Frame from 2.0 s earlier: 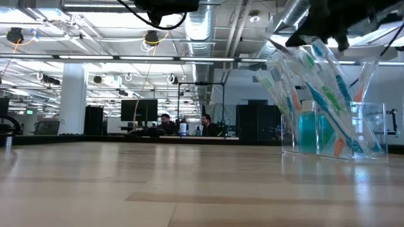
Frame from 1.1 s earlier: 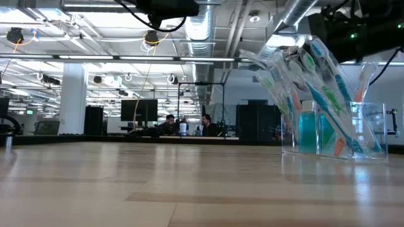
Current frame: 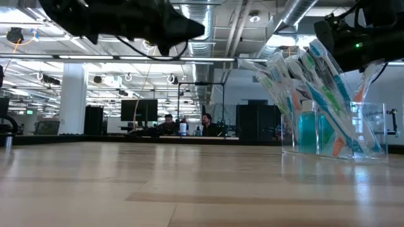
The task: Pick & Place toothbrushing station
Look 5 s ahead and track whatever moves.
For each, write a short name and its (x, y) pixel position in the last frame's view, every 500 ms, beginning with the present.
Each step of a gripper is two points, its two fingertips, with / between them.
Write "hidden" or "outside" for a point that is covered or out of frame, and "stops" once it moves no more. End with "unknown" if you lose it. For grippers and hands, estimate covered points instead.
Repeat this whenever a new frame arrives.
plastic-wrapped toothbrush with dark bristles: (284, 81) (283, 81) (282, 81) (282, 81) (282, 81) (282, 82) (283, 84) (283, 85) (281, 85) (275, 82) (275, 82)
robot's left gripper: (204, 29)/(204, 26) (230, 46)/(231, 43) (233, 60)/(234, 58) (245, 66)/(247, 60) (245, 62)/(249, 52) (246, 58)/(249, 52) (248, 54)/(248, 54) (251, 46)/(251, 45) (254, 44)/(254, 44) (249, 34)/(249, 34) (252, 31)/(252, 31)
robot's right gripper: (279, 74)/(279, 74) (278, 73)/(278, 73) (278, 70)/(278, 70) (278, 71)/(278, 71) (278, 71)/(278, 71) (278, 71)/(278, 71) (278, 72)/(278, 72) (276, 65)/(278, 70) (275, 56)/(278, 62) (275, 50)/(277, 56) (273, 44)/(275, 50)

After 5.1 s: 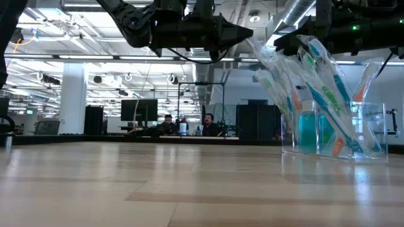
plastic-wrapped toothbrush with dark bristles: (275, 82) (281, 98) (284, 103) stops
robot's left gripper: (252, 33)/(252, 33) (264, 50)/(264, 50) (268, 54)/(268, 54) (271, 63)/(271, 63) (272, 62)/(272, 62) (270, 64)/(273, 60) (264, 57)/(268, 50) (247, 50)/(249, 43) (200, 40)/(199, 31) (159, 40)/(156, 30) (142, 49)/(137, 39)
robot's right gripper: (273, 44)/(275, 50) (273, 43)/(275, 49) (273, 44)/(275, 49) (273, 44)/(275, 50) (273, 45)/(275, 50) (273, 45)/(275, 50) (273, 43)/(275, 48) (277, 34)/(279, 39) (288, 34)/(290, 38) (303, 36)/(303, 41) (317, 34)/(315, 40)

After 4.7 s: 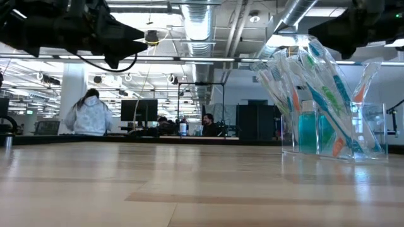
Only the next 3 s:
robot's left gripper: (150, 45)/(146, 35) (138, 51)/(134, 42) (137, 54)/(133, 46) (130, 65)/(126, 58) stops
robot's right gripper: (308, 32)/(307, 38) (323, 34)/(319, 40) (330, 33)/(325, 39) (331, 33)/(326, 39) (331, 19)/(326, 25) (323, 24)/(320, 30) (315, 48)/(312, 53)

